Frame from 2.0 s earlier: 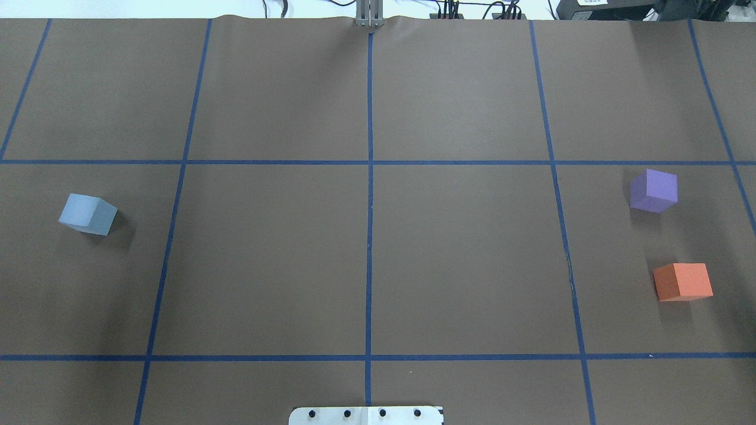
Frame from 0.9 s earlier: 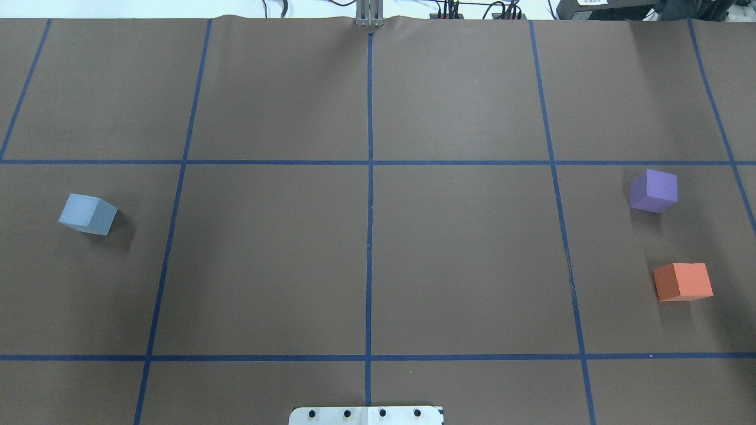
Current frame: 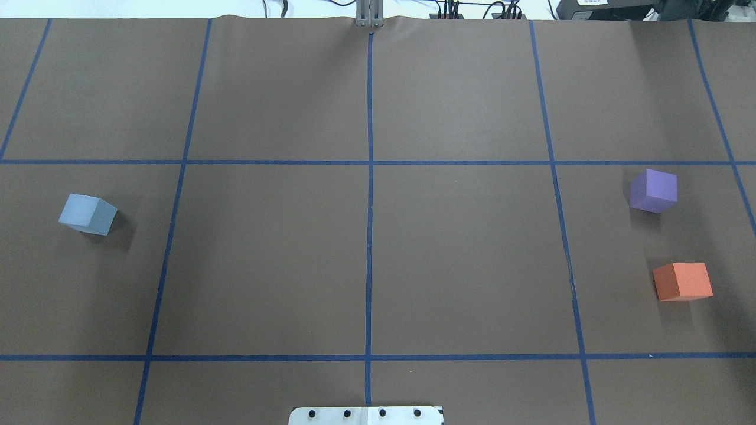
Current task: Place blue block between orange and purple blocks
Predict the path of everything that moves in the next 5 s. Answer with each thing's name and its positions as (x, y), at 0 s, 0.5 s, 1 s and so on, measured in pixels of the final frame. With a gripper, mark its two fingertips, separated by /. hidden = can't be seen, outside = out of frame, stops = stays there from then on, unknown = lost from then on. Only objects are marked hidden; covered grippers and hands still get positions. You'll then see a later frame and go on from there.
light blue block: (89, 214) (89, 214) (89, 214) (89, 215) (97, 212) (146, 192) (258, 188) (336, 194) (347, 198) (359, 202) (364, 204)
robot's left gripper: outside (9, 191)/(48, 203) (57, 203)/(96, 213) (80, 207)/(118, 216) (91, 211)/(117, 218) (140, 184)/(165, 191) (263, 185)/(290, 188) (342, 194)/(369, 194) (350, 205)/(389, 206) (325, 168)/(370, 172) (220, 129)/(265, 136)
robot's right gripper: outside outside outside outside outside outside outside outside outside outside (649, 141)/(680, 136)

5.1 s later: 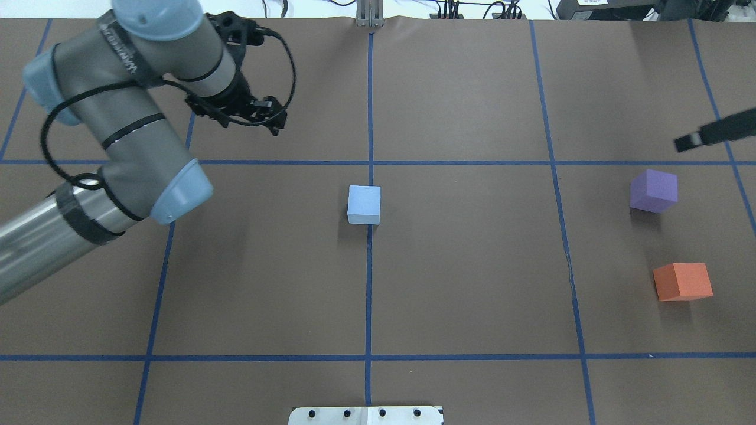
light blue block: (364, 204) (364, 204) (364, 204) (364, 204) (364, 204) (365, 204) (376, 199) (434, 172) (542, 163) (589, 175) (636, 186)
robot's left gripper: (199, 134)/(245, 142) (88, 143)/(136, 150) outside outside outside outside outside outside stops
robot's right gripper: (608, 136)/(640, 133) (445, 160)/(490, 157) (380, 178)/(429, 173) (348, 188)/(394, 185) (342, 202)/(385, 200) (348, 206)/(386, 205) (355, 202)/(383, 202) (413, 170)/(442, 170) (522, 163)/(551, 159) (606, 173)/(637, 169) (655, 191)/(686, 189)

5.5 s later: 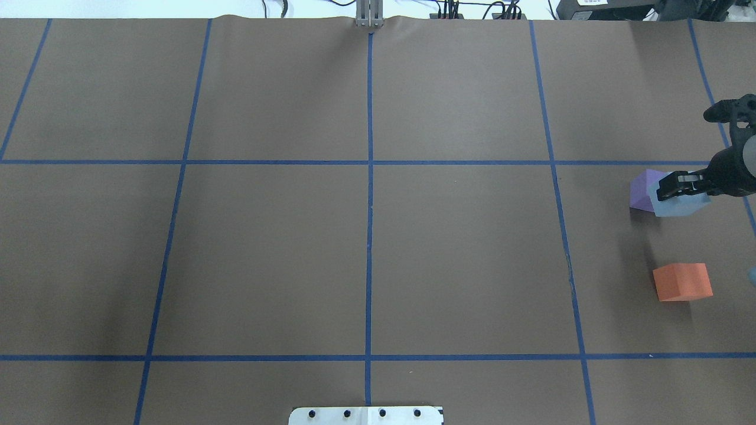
light blue block: (679, 197) (675, 213) (671, 229) (667, 235) stops
robot's right gripper: (667, 205)/(698, 206) (659, 223)/(689, 224) (654, 231)/(683, 231) (648, 236)/(680, 234) (660, 222)/(706, 220) outside outside outside stops

